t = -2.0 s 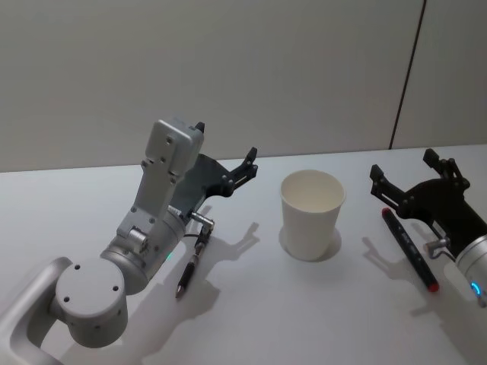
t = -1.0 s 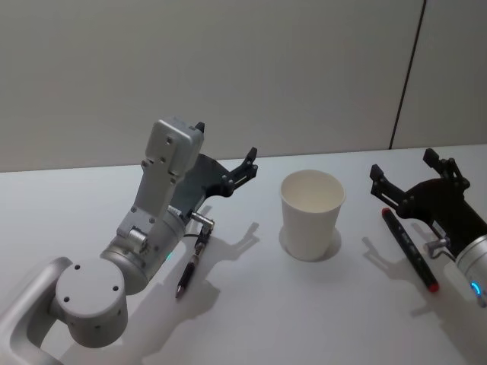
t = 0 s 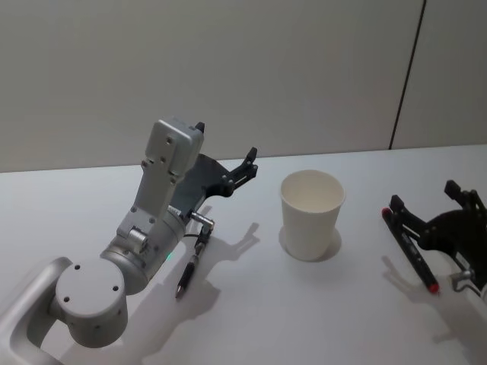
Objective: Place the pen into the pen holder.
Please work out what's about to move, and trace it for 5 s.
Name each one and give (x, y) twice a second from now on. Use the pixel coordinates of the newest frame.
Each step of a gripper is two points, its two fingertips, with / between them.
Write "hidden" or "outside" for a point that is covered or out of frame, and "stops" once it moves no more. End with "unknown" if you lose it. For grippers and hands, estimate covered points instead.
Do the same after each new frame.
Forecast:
black marker with red ends: (410, 249) (410, 249) (410, 249) (410, 249) (410, 249) (410, 249) (409, 247) (406, 240) (402, 233) (397, 198) (385, 150)
robot's right gripper: (395, 200)/(448, 185) (405, 209)/(459, 197) (402, 208)/(453, 198) (386, 217)/(435, 206) (378, 231)/(425, 221) (375, 235)/(418, 226) (384, 234)/(406, 229) (390, 233)/(399, 231) (387, 216)/(396, 214) (383, 177)/(392, 175) (372, 126)/(381, 123)

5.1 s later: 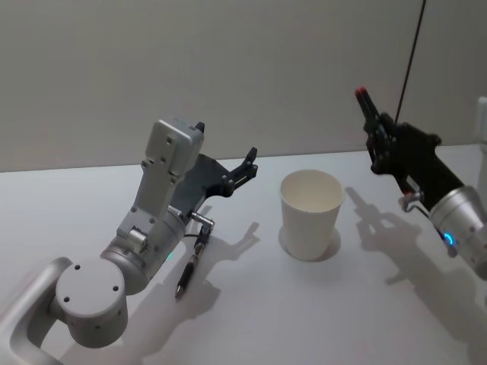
black marker with red ends: (384, 143) (357, 95) (327, 86) (308, 104) (303, 123) (304, 134) (299, 151) (295, 205) (314, 216) stops
robot's right gripper: (369, 119)/(379, 116) (344, 71)/(352, 67) (312, 64)/(320, 60) (292, 89)/(298, 84) (288, 107)/(294, 102) (290, 120)/(297, 115) (284, 122)/(291, 116) (272, 127)/(292, 109) (269, 131)/(302, 102) (297, 110)/(335, 87) (337, 104)/(380, 87)

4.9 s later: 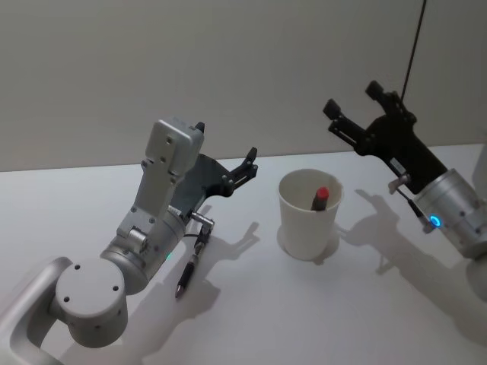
robot's left gripper: (202, 128)/(251, 153) (202, 128)/(251, 153) (202, 128)/(251, 153) (202, 128)/(251, 153) (202, 128)/(251, 153) (199, 133)/(248, 157) (176, 150)/(226, 174) (159, 171)/(210, 193) (165, 193)/(214, 216) (172, 218)/(220, 240) (177, 233)/(223, 254)
robot's right gripper: (330, 104)/(372, 85) (350, 109)/(395, 93) (359, 137)/(406, 121) (372, 165)/(423, 149) (374, 169)/(426, 152) stops

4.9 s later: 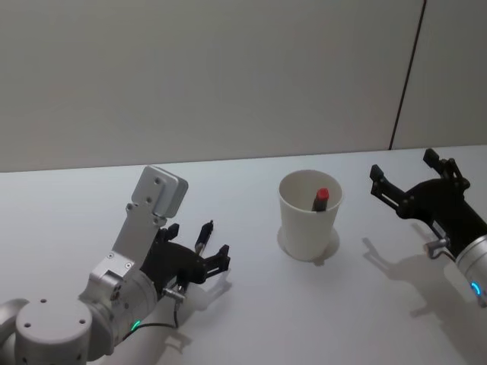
black ballpoint pen: (195, 259) (195, 259) (195, 259) (195, 259) (195, 259) (195, 259) (195, 259) (195, 259) (197, 259) (202, 260) (206, 257)
robot's left gripper: (176, 231)/(223, 253) (179, 236)/(225, 257) (177, 240)/(224, 259) (178, 244)/(225, 262) (179, 246)/(226, 264) (180, 248)/(227, 263) (182, 249)/(229, 263) (183, 252)/(230, 265) (192, 255)/(221, 263) (201, 259)/(209, 261) (202, 259)/(209, 261)

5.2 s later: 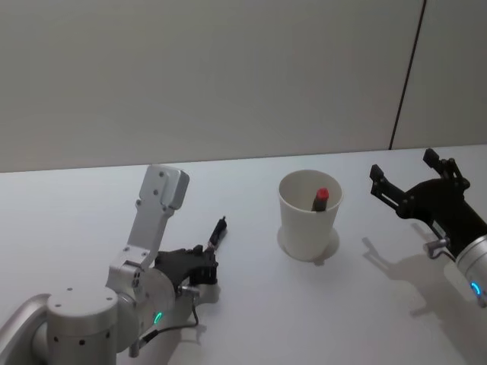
black ballpoint pen: (206, 254) (188, 209) (170, 164) (176, 126) (217, 118) (255, 124) (283, 133) (292, 133) (290, 129) stops
robot's left gripper: (201, 254)/(208, 255) (189, 216)/(196, 216) (163, 166)/(170, 166) (170, 127)/(177, 126) (212, 119)/(218, 119) (270, 131)/(275, 132) (289, 139)/(295, 141) (286, 134)/(292, 136) (284, 131)/(290, 133) stops
robot's right gripper: (374, 169)/(426, 152) (374, 169)/(426, 152) (374, 169)/(426, 152) (374, 169)/(426, 152) (374, 169)/(426, 152) (374, 169)/(426, 152) (374, 169)/(426, 152) (374, 169)/(426, 152) (374, 169)/(426, 152) (371, 166)/(422, 151) (367, 154)/(412, 143)

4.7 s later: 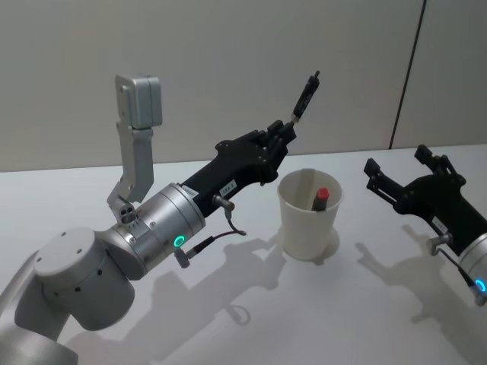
robot's right gripper: (369, 162)/(418, 148) (368, 146)/(410, 138) (369, 113)/(399, 117) (351, 89)/(372, 102) (325, 91)/(344, 106) (305, 96)/(324, 110) (287, 96)/(307, 108) (277, 94)/(297, 106) (275, 95)/(290, 102) (281, 99)/(286, 101) (282, 99)/(285, 101)

